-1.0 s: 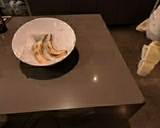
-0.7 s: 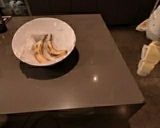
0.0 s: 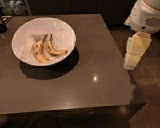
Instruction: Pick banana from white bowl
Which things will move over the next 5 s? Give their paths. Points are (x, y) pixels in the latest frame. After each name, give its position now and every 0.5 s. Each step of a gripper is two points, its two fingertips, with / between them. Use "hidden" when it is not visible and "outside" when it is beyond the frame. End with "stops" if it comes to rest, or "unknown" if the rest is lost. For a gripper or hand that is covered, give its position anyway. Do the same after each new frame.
robot gripper: (129, 68)/(130, 51) (111, 63)/(113, 47) (94, 58)/(95, 42) (82, 56)/(83, 40) (73, 54)/(74, 39) (62, 52)/(64, 38) (56, 52)/(59, 39) (52, 51)/(56, 40) (49, 51)/(55, 40) (48, 54)/(55, 43) (49, 56)/(56, 46)

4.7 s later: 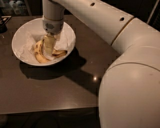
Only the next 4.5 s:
yellow banana with brown streaks: (54, 50) (54, 50) (54, 50) (54, 50) (54, 50) (53, 48) (53, 46) (53, 45) (56, 43) (61, 42)
robot gripper: (48, 55)/(56, 44) (49, 57)/(56, 46) (49, 58)/(56, 48) (51, 58)/(57, 50) (52, 57)/(56, 50) (52, 54)/(56, 48) (52, 53)/(56, 46) (54, 52)/(57, 45) (59, 51)/(62, 45) (65, 52)/(68, 45)

